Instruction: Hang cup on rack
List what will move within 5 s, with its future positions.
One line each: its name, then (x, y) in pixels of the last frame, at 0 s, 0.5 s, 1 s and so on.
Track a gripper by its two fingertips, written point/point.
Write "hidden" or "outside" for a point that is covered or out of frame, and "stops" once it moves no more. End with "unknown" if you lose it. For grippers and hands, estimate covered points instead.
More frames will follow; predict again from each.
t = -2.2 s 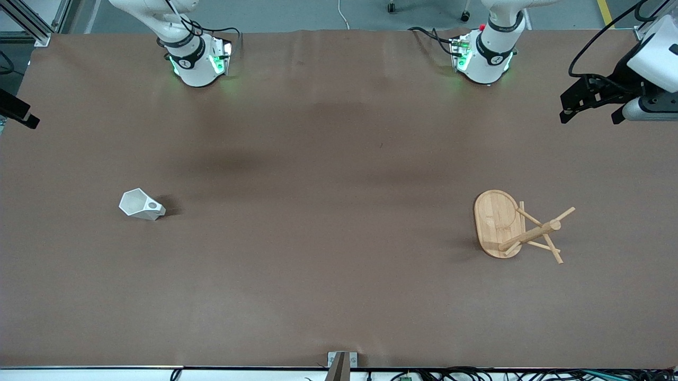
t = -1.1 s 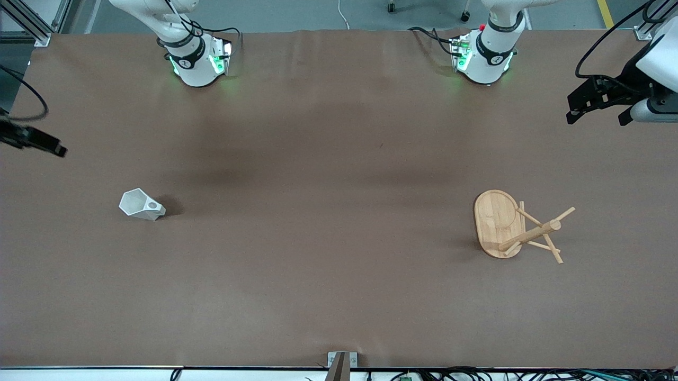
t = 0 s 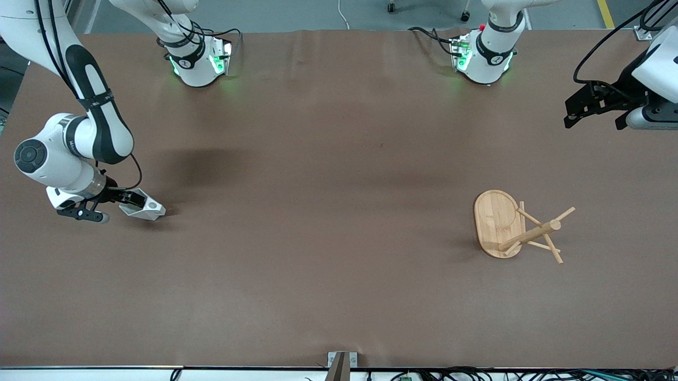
white faceted cup: (141, 204) (137, 202) (133, 200) (139, 196) (199, 180) (258, 162) (299, 137) (314, 126) (313, 123) stops
robot's left gripper: (568, 125)/(615, 126) (564, 124)/(612, 126) (556, 121)/(604, 125) (527, 125)/(574, 132) (461, 125)/(502, 143) (388, 114)/(416, 147) (349, 96)/(369, 132) (329, 77)/(347, 113) (327, 86)/(344, 121) (318, 91)/(334, 126) (313, 100)/(327, 132)
robot's right gripper: (113, 199)/(139, 204) (120, 201)/(136, 204) (127, 203)/(128, 203) (115, 199)/(116, 199) (173, 193)/(174, 193) (253, 164)/(254, 164) (295, 139)/(295, 139) (308, 129)/(308, 128) (308, 124)/(308, 123) stops

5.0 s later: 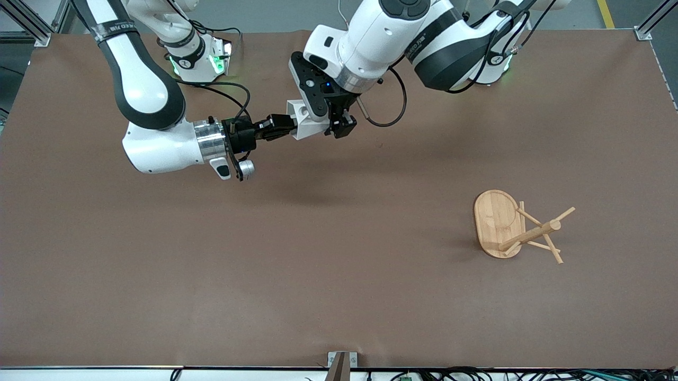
white faceted cup: (312, 119) (312, 120) (313, 125) (322, 135) (344, 151) (370, 163) (424, 182) (463, 195) (481, 201) (494, 207) (498, 213)
robot's left gripper: (313, 100)/(327, 132) (314, 103)/(325, 130) (315, 108)/(327, 135) (324, 116)/(337, 143) (348, 134)/(370, 155) (363, 144)/(390, 159) (412, 167)/(440, 175) (453, 180)/(481, 185) (474, 186)/(501, 192) (487, 193)/(514, 200) (486, 198)/(513, 206)
robot's right gripper: (309, 120)/(309, 120) (308, 121)/(309, 120) (276, 126)/(284, 121) (165, 154)/(192, 152) (41, 152)/(77, 156) outside/(40, 134) (6, 129)/(46, 135) outside/(41, 133) stops

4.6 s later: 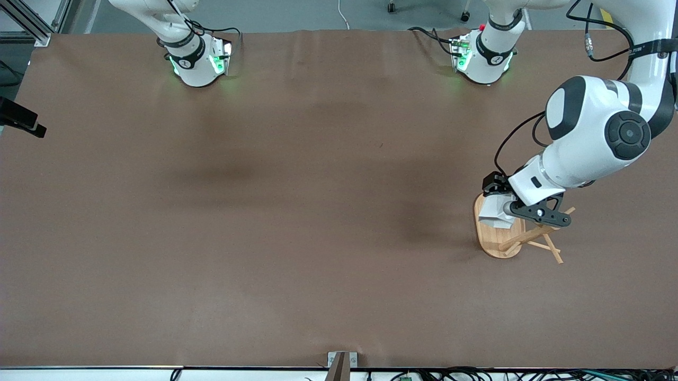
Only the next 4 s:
white faceted cup: (497, 208) (499, 214) (506, 217) (508, 219) (517, 233) stops
robot's left gripper: (487, 194)/(513, 201) (488, 199)/(515, 206) (495, 202)/(522, 209) (498, 205)/(524, 212) (497, 204)/(530, 213) (512, 191)/(548, 198) (539, 153)/(580, 157) (560, 133)/(606, 136) (574, 131)/(622, 133)

